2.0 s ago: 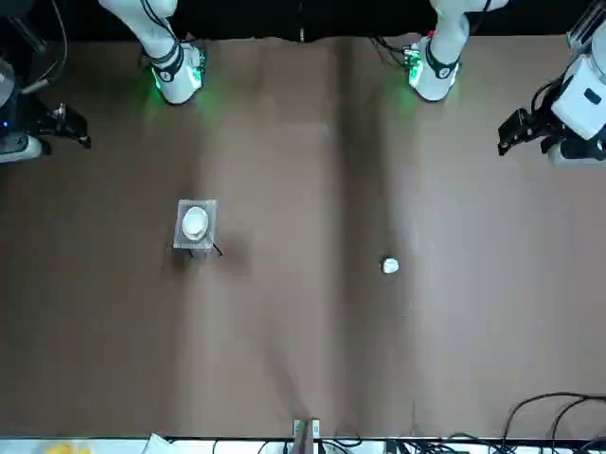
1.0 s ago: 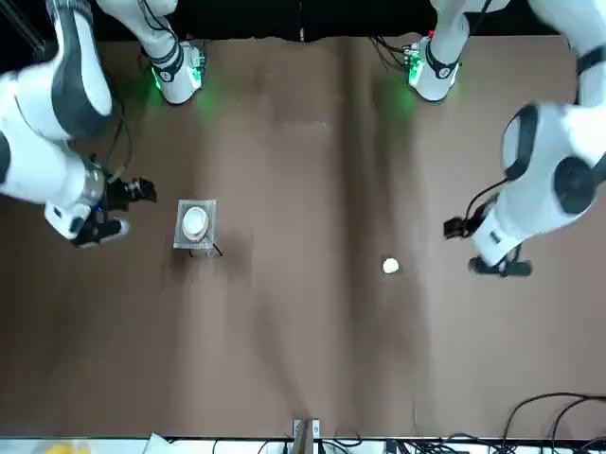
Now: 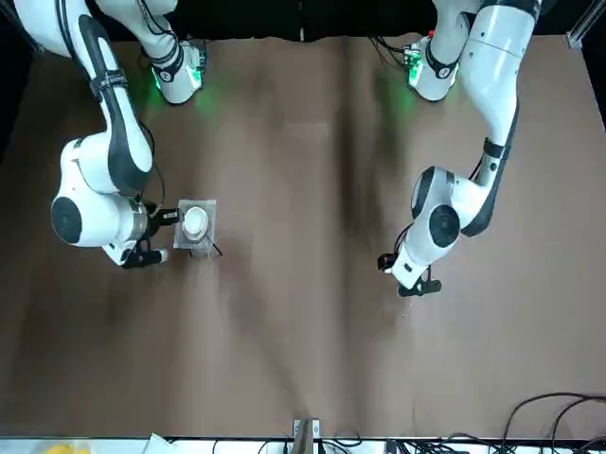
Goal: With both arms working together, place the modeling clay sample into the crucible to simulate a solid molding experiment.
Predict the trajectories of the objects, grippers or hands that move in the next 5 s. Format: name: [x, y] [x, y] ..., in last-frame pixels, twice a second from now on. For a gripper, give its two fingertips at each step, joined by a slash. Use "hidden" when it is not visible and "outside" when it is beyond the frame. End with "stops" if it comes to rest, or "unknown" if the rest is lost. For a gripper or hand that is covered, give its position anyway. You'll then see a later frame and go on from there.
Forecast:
white crucible: [196, 220] [196, 220] [196, 220] [197, 220] [197, 219] [200, 220] [232, 210] [270, 205] [299, 206] [308, 211] [320, 208]
white modeling clay lump: hidden hidden hidden hidden hidden hidden hidden hidden hidden [376, 223] [365, 215]
left gripper: [183, 215]/[182, 219] [186, 216]/[185, 221] [190, 217]/[189, 222] [192, 217]/[190, 221] [193, 217]/[191, 220] [195, 217]/[193, 221] [226, 207]/[225, 211] [265, 201]/[263, 206] [296, 200]/[294, 205] [305, 206]/[303, 211] [315, 204]/[313, 209]
right gripper: [380, 270]/[381, 262] [377, 270]/[381, 262] [374, 270]/[381, 262] [377, 270]/[383, 263] [378, 270]/[384, 263] [378, 270]/[384, 263] [377, 270]/[384, 263] [380, 273]/[384, 266] [379, 261]/[381, 253] [370, 234]/[375, 224] [360, 225]/[367, 215]

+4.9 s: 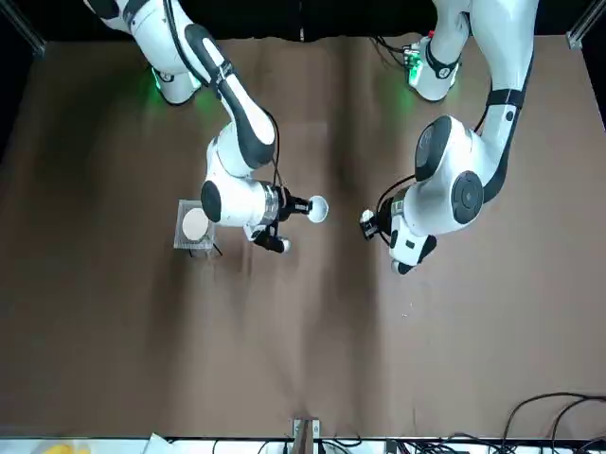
white crucible: [317, 209] [326, 204] [335, 204] [336, 209] [336, 209] [335, 209] [335, 210] [334, 212] [322, 216] [287, 221] [237, 231]
white modeling clay lump: [367, 218] [357, 209] [346, 202] [339, 201] [337, 204] [336, 206] [335, 207] [333, 210] [321, 214] [286, 219] [237, 229]
left gripper: [312, 205]/[311, 210] [323, 200]/[321, 205] [331, 200]/[329, 204] [332, 204]/[329, 208] [332, 204]/[329, 208] [331, 204]/[328, 208] [330, 205]/[328, 209] [328, 207]/[326, 212] [317, 210]/[316, 215] [285, 217]/[283, 222] [232, 228]/[231, 233]
right gripper: [363, 227]/[369, 217] [352, 220]/[360, 209] [343, 214]/[349, 201] [336, 213]/[344, 200] [334, 216]/[343, 202] [332, 218]/[342, 203] [331, 220]/[342, 203] [336, 233]/[343, 222] [371, 239]/[374, 231] [427, 228]/[426, 220] [453, 220]/[451, 211]

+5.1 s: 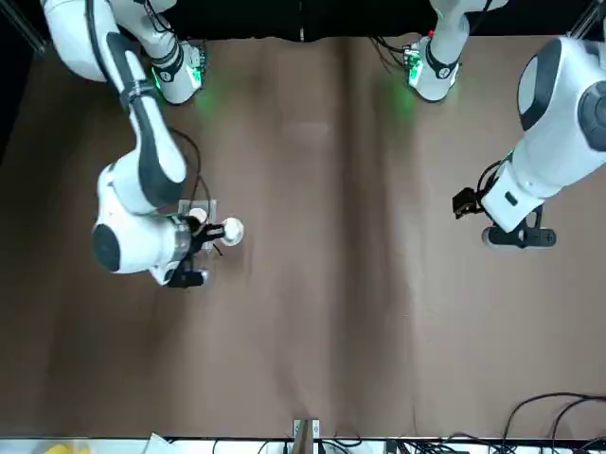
white crucible: [231, 232] [203, 233] [196, 229] [195, 226] stops
white modeling clay lump: [231, 230] [203, 231] [195, 227] [193, 225] stops
left gripper: [225, 230]/[224, 235] [198, 231]/[198, 236] [188, 229]/[189, 234] [187, 227]/[188, 232] [187, 227]/[188, 232] [186, 228]/[187, 232] [184, 227]/[185, 233] [181, 224]/[182, 230] [169, 223]/[171, 230] [141, 214]/[143, 220] [128, 198]/[129, 203]
right gripper: [456, 219]/[454, 210] [486, 186]/[485, 178] [506, 157]/[505, 149] [507, 152]/[506, 145] [493, 158]/[493, 151] [490, 157]/[490, 149] [486, 158]/[486, 150] [481, 160]/[481, 152] [481, 161]/[481, 153] [483, 162]/[483, 154] [486, 164]/[486, 156]

